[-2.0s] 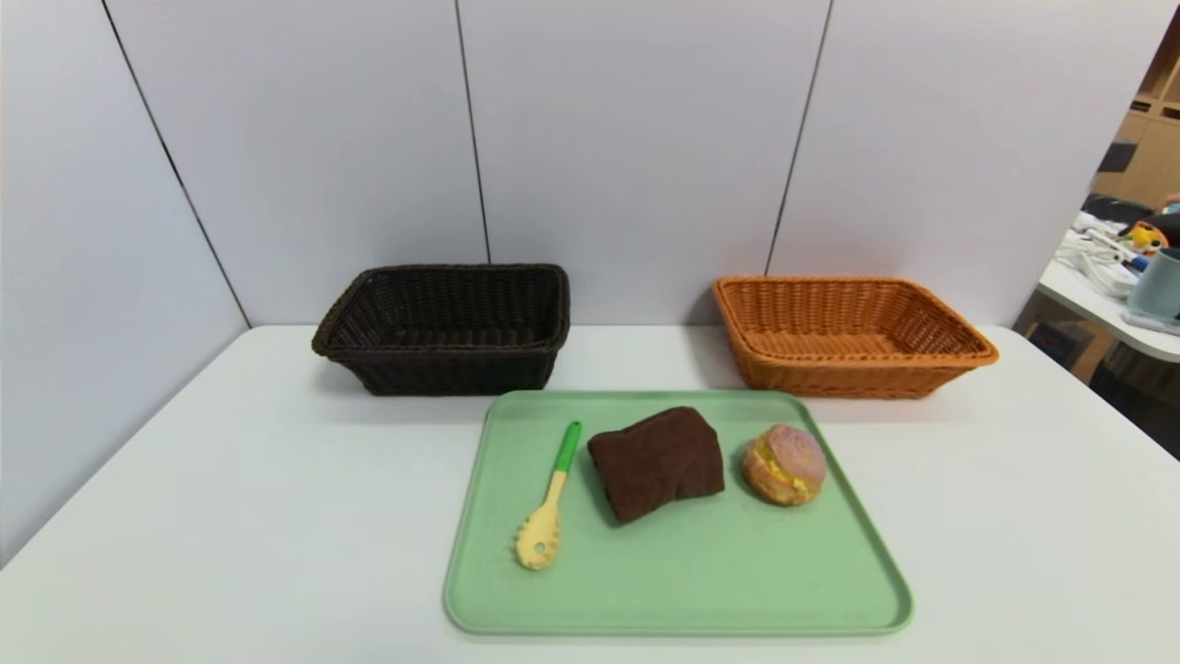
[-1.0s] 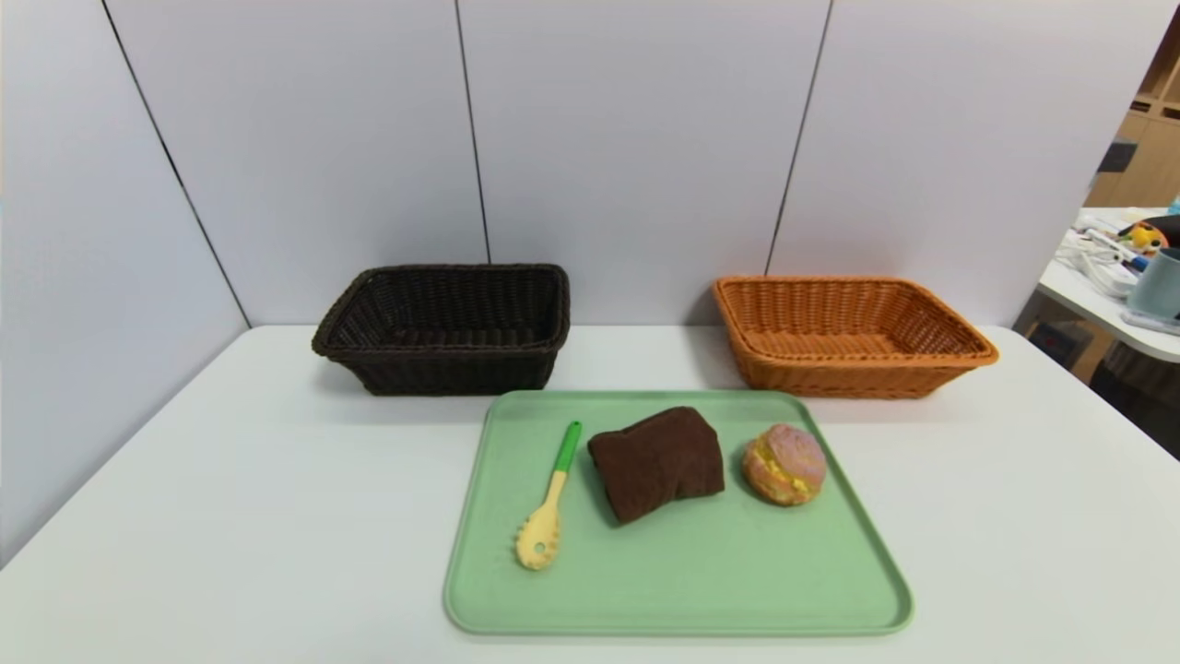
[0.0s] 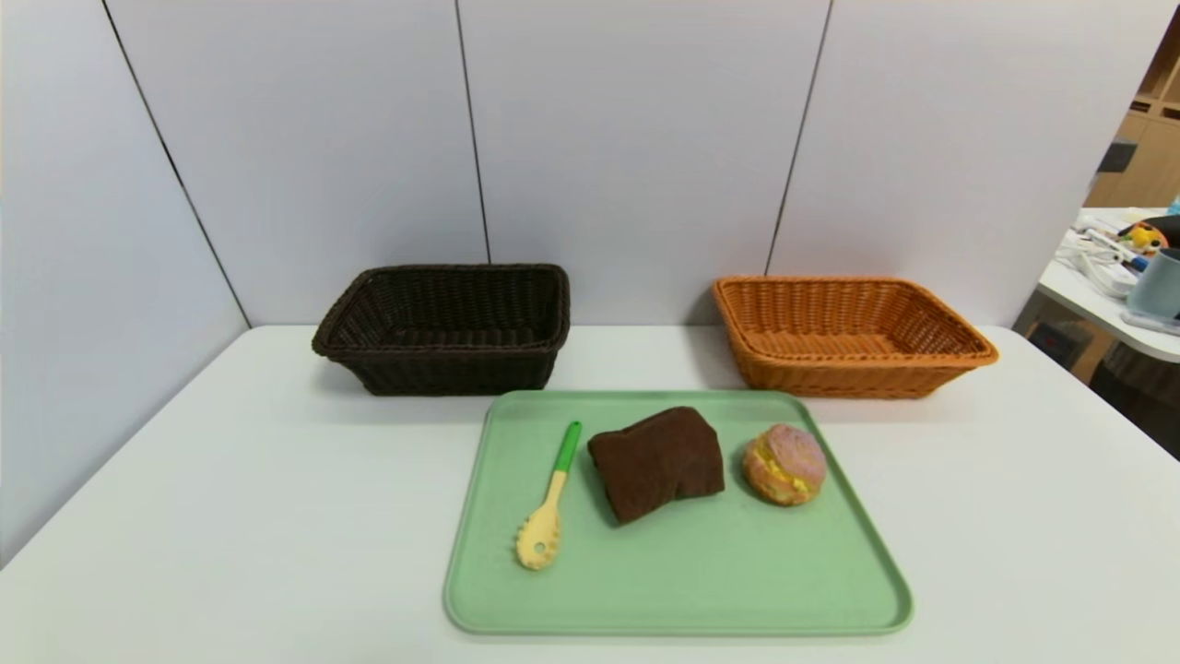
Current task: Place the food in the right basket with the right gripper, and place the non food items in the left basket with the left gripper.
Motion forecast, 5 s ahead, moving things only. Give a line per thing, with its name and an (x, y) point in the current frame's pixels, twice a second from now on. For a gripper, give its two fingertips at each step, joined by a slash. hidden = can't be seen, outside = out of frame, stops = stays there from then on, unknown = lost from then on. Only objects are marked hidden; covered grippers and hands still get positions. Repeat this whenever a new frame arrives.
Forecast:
robot's left gripper: outside outside/(61, 579) (76, 430)/(190, 457) (221, 380)/(305, 401) (283, 394)/(359, 419) (292, 406)/(367, 432) (298, 414)/(372, 443) (303, 418)/(376, 448) (315, 423)/(387, 457) (342, 428)/(406, 475) (345, 431)/(409, 480)
robot's right gripper: outside outside (1052, 483)/(1162, 473) (976, 446)/(1073, 434) (936, 451)/(1023, 438) (885, 446)/(960, 424) (784, 447)/(851, 418) (770, 439)/(842, 414) (759, 455)/(829, 426) (757, 462)/(827, 430) (772, 454)/(807, 438)

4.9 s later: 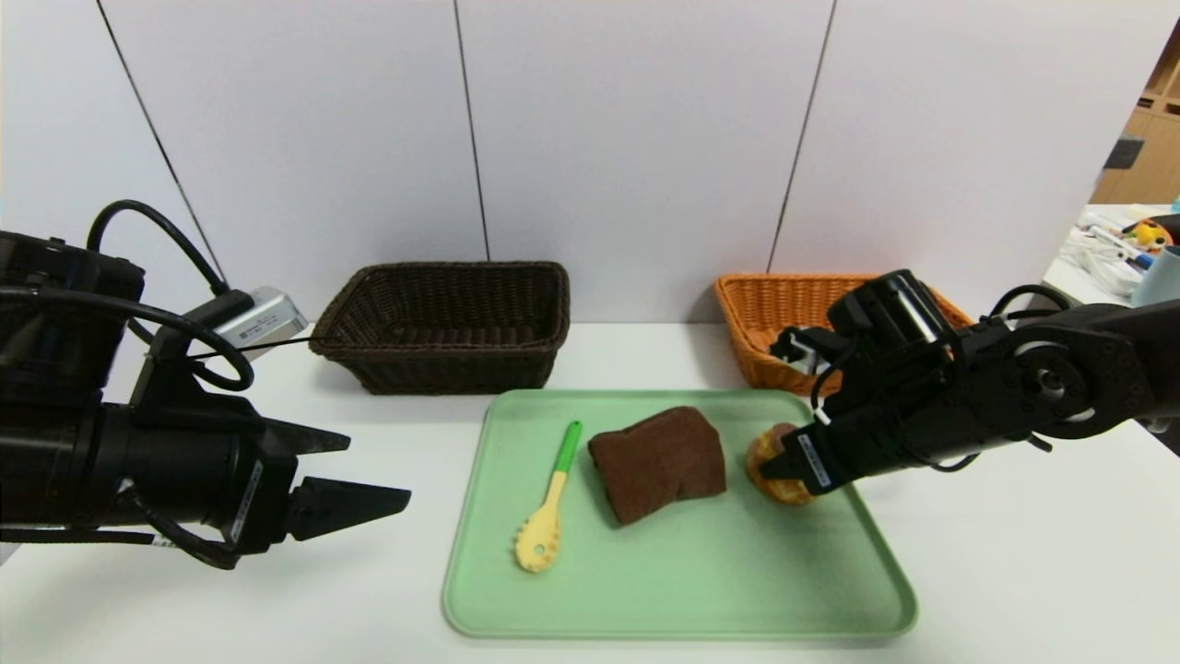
cream puff: (785, 463) (790, 419) (795, 374) (817, 278) (831, 260) (830, 300) (829, 318) (830, 328) stops
robot's left gripper: (345, 431)/(409, 480) (342, 428)/(406, 478) (339, 434)/(403, 485) (337, 435)/(401, 487) (337, 436)/(402, 488) (337, 442)/(402, 491) (339, 442)/(405, 489) (340, 439)/(406, 486) (342, 425)/(409, 471) (357, 383)/(425, 424) (430, 410)/(500, 464)
robot's right gripper: (771, 455)/(809, 437) (778, 440)/(810, 426) (790, 354)/(825, 341) (817, 227)/(855, 219) (828, 238)/(863, 233) (824, 284)/(855, 280) (816, 300)/(857, 295) (813, 293)/(874, 285) (820, 287)/(890, 281) (851, 254)/(934, 247) (866, 279)/(958, 266)

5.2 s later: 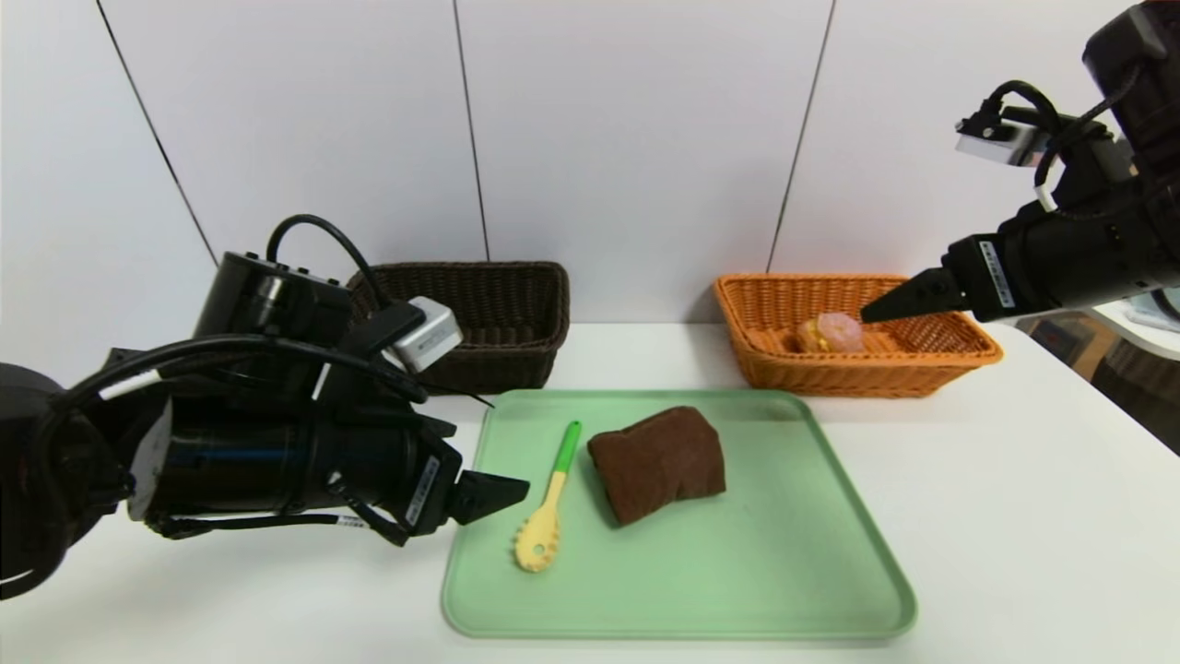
yellow and green pasta spoon: (548, 502) (548, 502) (548, 502) (548, 502) (548, 502) (548, 502) (548, 502) (548, 502) (550, 502) (549, 501) (528, 479)
robot's left gripper: (457, 421)/(534, 472) (489, 428)/(575, 464) (494, 439)/(581, 465) (496, 444)/(582, 463) (504, 445)/(590, 465) (507, 452)/(592, 470) (506, 453)/(591, 471) (506, 452)/(592, 471) (509, 454)/(595, 475) (531, 458)/(574, 468) (549, 459)/(554, 460)
robot's right gripper: (879, 301)/(972, 283) (893, 371)/(986, 344) (891, 377)/(984, 350) stops

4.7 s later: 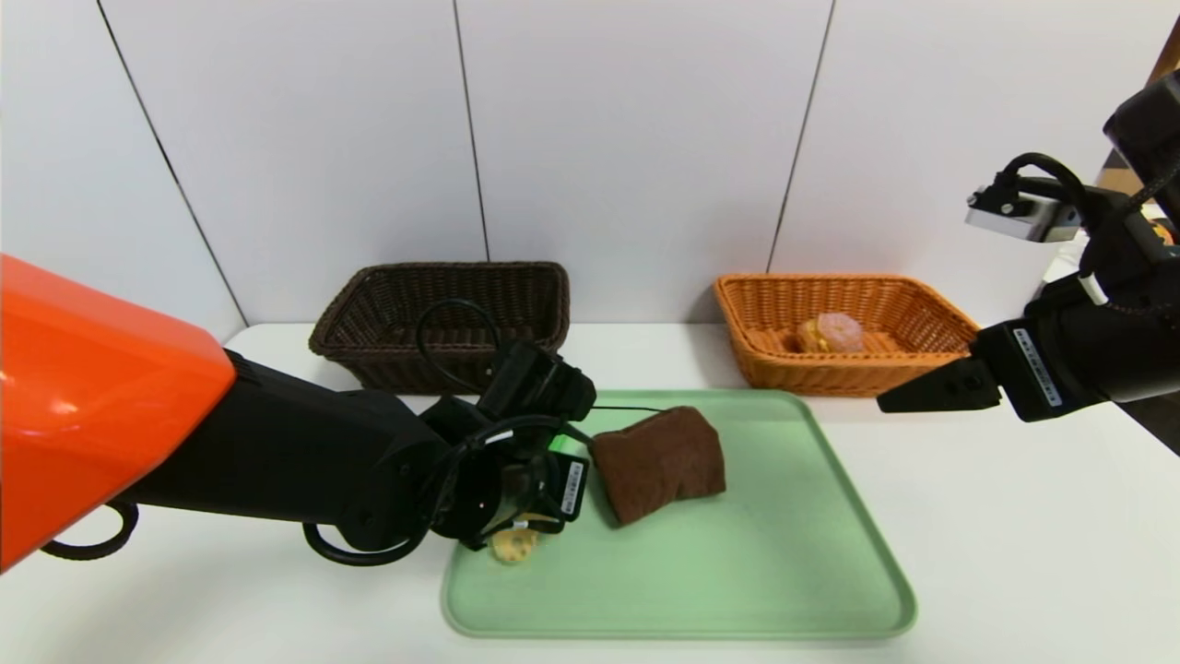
yellow and green pasta spoon: (537, 496) (520, 464) (471, 399) (393, 302) (379, 277) (398, 283) (420, 289) (427, 296) (428, 292) (434, 303) (455, 334)
robot's left gripper: (549, 462)/(555, 463) (546, 448)/(552, 449) (491, 359)/(497, 361) (413, 256)/(418, 260) (411, 257)/(414, 262) (424, 260)/(425, 265) (447, 268)/(449, 272) (453, 280)/(454, 284) (454, 273)/(456, 277) (452, 271)/(456, 287) (448, 244)/(465, 290)
robot's right gripper: (894, 384)/(987, 355) (896, 383)/(989, 355) (898, 387)/(991, 358) (907, 391)/(1001, 361) (919, 398)/(1014, 368) (922, 406)/(1017, 376) (920, 416)/(1015, 387) stops

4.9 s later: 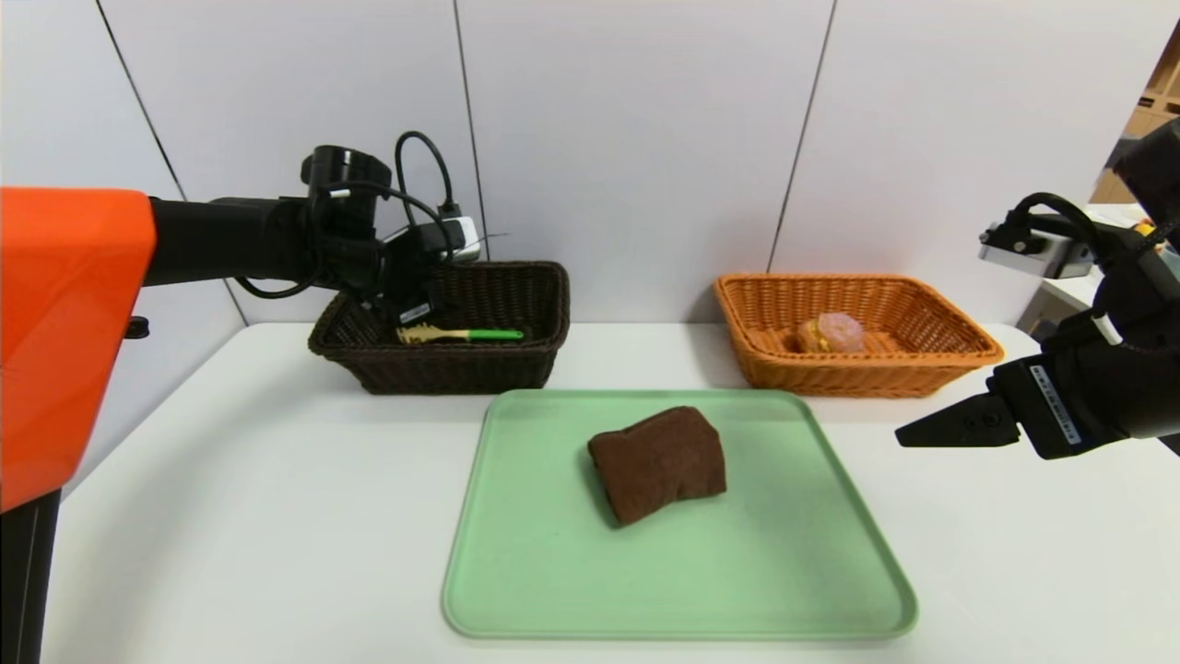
folded brown towel: (656, 463) (656, 463) (656, 463) (656, 463) (656, 463) (660, 461) (668, 456) (674, 455) (675, 451) (677, 451) (674, 441)
robot's left gripper: (448, 255)/(461, 297) (473, 237)/(508, 287) (519, 312)/(577, 368) (559, 342)/(638, 405) (603, 415)/(683, 492) (621, 438)/(693, 515) (644, 426)/(713, 497) (646, 423)/(714, 496) (646, 422)/(710, 495) (655, 433)/(693, 476) (667, 436)/(679, 449)
robot's right gripper: (913, 417)/(1007, 388) (921, 413)/(1016, 385) (934, 406)/(1033, 385) (924, 396)/(1023, 376) (928, 396)/(1026, 376) (932, 400)/(1030, 377) (940, 408)/(1039, 384) (944, 407)/(1043, 384) (949, 409)/(1048, 386) stops

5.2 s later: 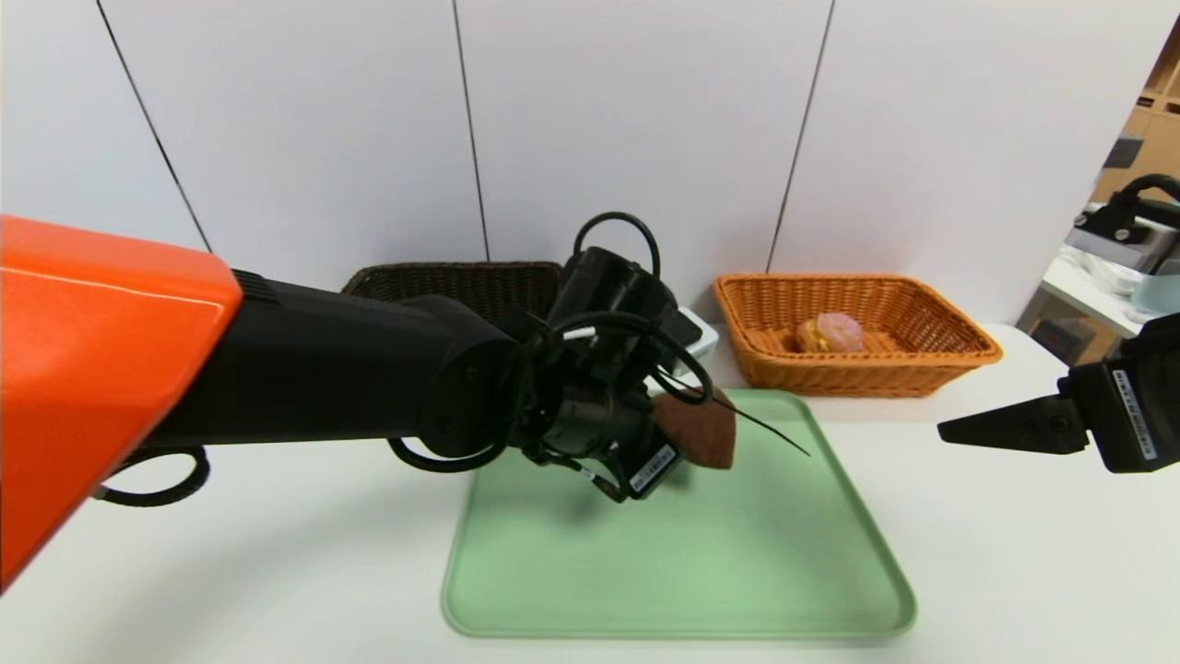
folded brown towel: (671, 432) (580, 304) (453, 235) (417, 271) (433, 298) (437, 307) (438, 305) (441, 310) (455, 325) stops
robot's left gripper: (657, 419)/(669, 432) (565, 298)/(579, 308) (423, 222)/(435, 230) (399, 264)/(407, 273) (418, 289)/(425, 298) (419, 293)/(431, 309) (410, 269)/(443, 306) (394, 232)/(437, 280) (342, 192)/(409, 240) (225, 282)/(324, 310) (95, 409)/(221, 445)
robot's right gripper: (957, 410)/(1057, 387) (968, 418)/(1069, 393) (978, 423)/(1080, 398) (979, 426)/(1081, 400) (979, 426)/(1082, 401) (977, 427)/(1080, 402) (977, 427)/(1080, 402) (982, 425)/(1084, 400) (1009, 415)/(1114, 390) (1102, 440)/outside outside

